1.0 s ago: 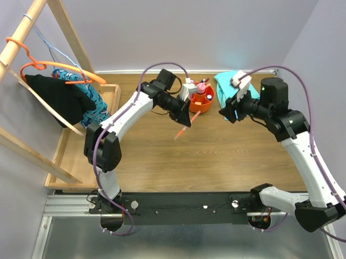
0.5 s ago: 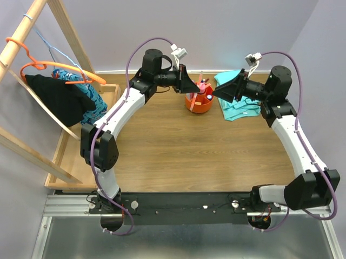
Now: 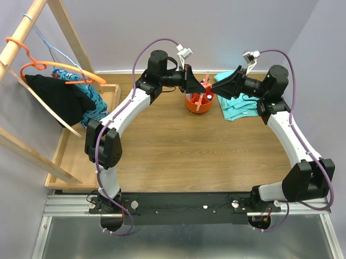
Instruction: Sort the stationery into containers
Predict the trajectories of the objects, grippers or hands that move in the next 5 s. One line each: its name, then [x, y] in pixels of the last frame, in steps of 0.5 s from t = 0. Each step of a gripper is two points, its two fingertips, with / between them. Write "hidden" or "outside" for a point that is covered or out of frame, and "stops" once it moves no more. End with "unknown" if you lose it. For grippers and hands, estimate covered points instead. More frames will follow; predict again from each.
orange pen: [203, 92] [204, 92] [207, 94] [208, 91] [209, 85] [207, 80] [205, 74] [205, 76] [204, 81] [203, 84] [196, 83]
robot's left gripper: [206, 89]/[206, 89] [207, 90]/[207, 90] [211, 92]/[211, 92] [209, 92]/[210, 93] [191, 89]/[201, 95] [179, 99]/[190, 106] [176, 101]/[187, 108] stops
robot's right gripper: [211, 89]/[213, 85] [210, 85]/[211, 82] [208, 83]/[209, 81] [208, 84]/[208, 84] [208, 75]/[208, 75] [205, 69]/[206, 69] [204, 63]/[204, 63] [204, 66]/[204, 66] [202, 75]/[203, 75] [202, 78]/[203, 77] [204, 70]/[209, 65]

